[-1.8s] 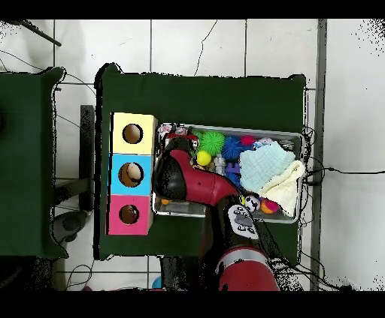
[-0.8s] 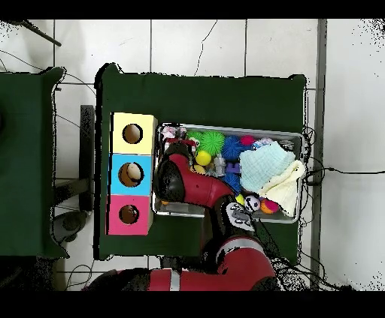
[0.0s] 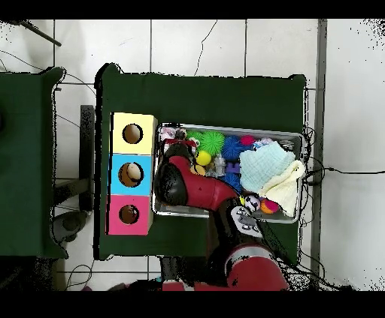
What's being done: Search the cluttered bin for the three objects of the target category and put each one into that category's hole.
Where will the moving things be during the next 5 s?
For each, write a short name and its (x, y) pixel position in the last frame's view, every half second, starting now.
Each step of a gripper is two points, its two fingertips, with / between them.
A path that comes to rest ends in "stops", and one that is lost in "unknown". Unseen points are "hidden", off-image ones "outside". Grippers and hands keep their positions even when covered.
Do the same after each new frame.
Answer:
crumpled colorful dotted paper: (173, 139) (173, 141) (172, 142) (172, 142) (172, 142) (172, 141) (172, 140) (172, 138) (172, 138) (175, 133) (179, 129)
gripper: (182, 131)/(182, 131) (197, 144)/(199, 145) (192, 143)/(205, 144) (188, 144)/(200, 145) (177, 147)/(189, 147) (168, 151)/(180, 151) (166, 155)/(177, 155) (168, 147)/(179, 147) (168, 144)/(180, 143) (171, 138)/(183, 138) (175, 128)/(187, 128)

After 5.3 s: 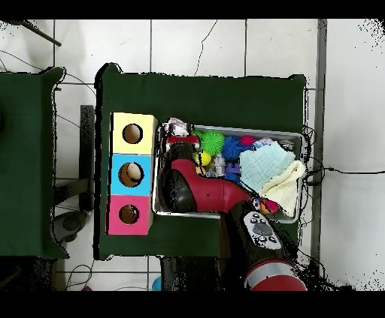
gripper: (176, 123)/(189, 123) (178, 119)/(191, 119) (181, 117)/(194, 117) (184, 122)/(196, 121) (182, 124)/(194, 123) (184, 121)/(196, 121) (191, 122)/(192, 122) (193, 123)/(193, 123) (192, 124)/(192, 124) (191, 124)/(192, 124) (183, 125)/(195, 124)

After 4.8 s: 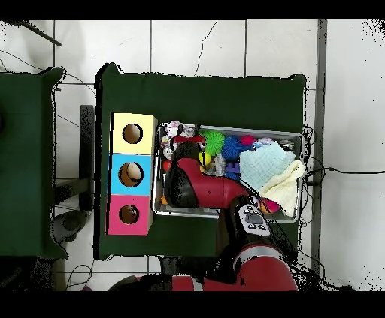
crumpled colorful dotted paper: (177, 134) (177, 134) (177, 134) (175, 138) (173, 141) (174, 142) (176, 144) (200, 174) (209, 198) (203, 207) (198, 210)
gripper: (185, 125)/(196, 124) (183, 123)/(195, 122) (183, 122)/(195, 121) (175, 131)/(187, 130) (172, 137)/(183, 136) (177, 137)/(177, 137) (181, 139)/(181, 139) (205, 167)/(205, 167) (219, 195)/(219, 195) (208, 207)/(209, 207) (199, 208)/(210, 206)

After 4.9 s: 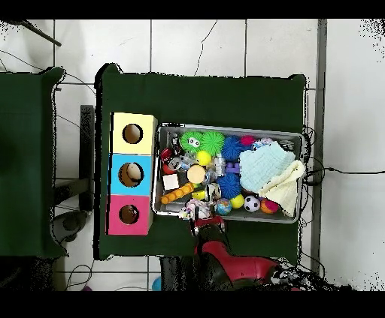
crumpled colorful dotted paper: (197, 210) (199, 212) (208, 214) (213, 213) (216, 214) (215, 224) (217, 233) (217, 237) stops
gripper: (199, 208)/(210, 206) (201, 210)/(212, 207) (220, 212)/(220, 212) (225, 210)/(225, 210) (224, 209)/(236, 206) (236, 206)/(248, 204) (243, 204)/(255, 201) (242, 195)/(255, 191) (239, 178)/(252, 174) (255, 156)/(269, 152) (275, 138)/(289, 135)

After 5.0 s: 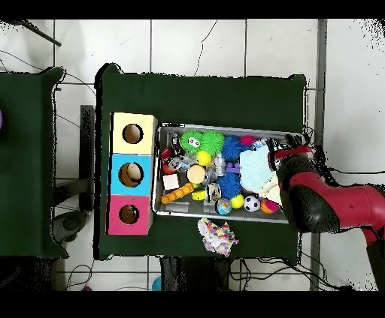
light blue cloth: (266, 167) (266, 167) (266, 167) (265, 170) (263, 170) (263, 170) (258, 176) (233, 181) (206, 187) (191, 196) (181, 205)
pale yellow cloth: (285, 188) (285, 188) (285, 188) (285, 188) (283, 187) (283, 187) (280, 189) (263, 189) (243, 191) (229, 199) (218, 206)
purple bowl: (0, 120) (1, 124) (0, 131) (0, 133) (0, 133) hidden hidden hidden hidden (1, 159) (2, 169)
gripper: (275, 138)/(289, 135) (265, 139)/(278, 134) (249, 147)/(260, 142) (244, 163)/(255, 159) (246, 165)/(249, 164) (247, 165)/(247, 165) (239, 175)/(239, 175) (204, 189)/(204, 189) (183, 198)/(183, 198) (168, 210)/(168, 210) (161, 220)/(161, 220)

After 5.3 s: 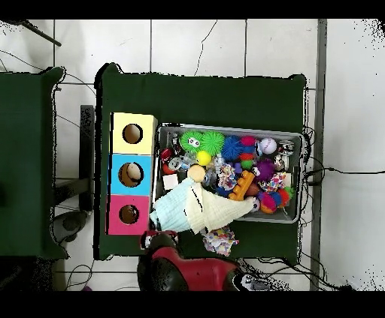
light blue cloth: (176, 208) (172, 211) (168, 213) (167, 214) (167, 215) (165, 218) stops
pale yellow cloth: (214, 209) (209, 212) (203, 214) (201, 215) (202, 214) stops
blue plastic cup: hidden (0, 198) (3, 197) (11, 196) (18, 194) (18, 194) (12, 196) stops
gripper: (156, 223)/(156, 223) (151, 225)/(151, 225) (136, 227)/(144, 227) (132, 229)/(144, 229) (142, 235)/(154, 234) (170, 236)/(182, 234) (186, 233)/(198, 231) (198, 222)/(209, 220) (210, 210)/(222, 208) (228, 196)/(240, 195) (237, 187)/(249, 185)

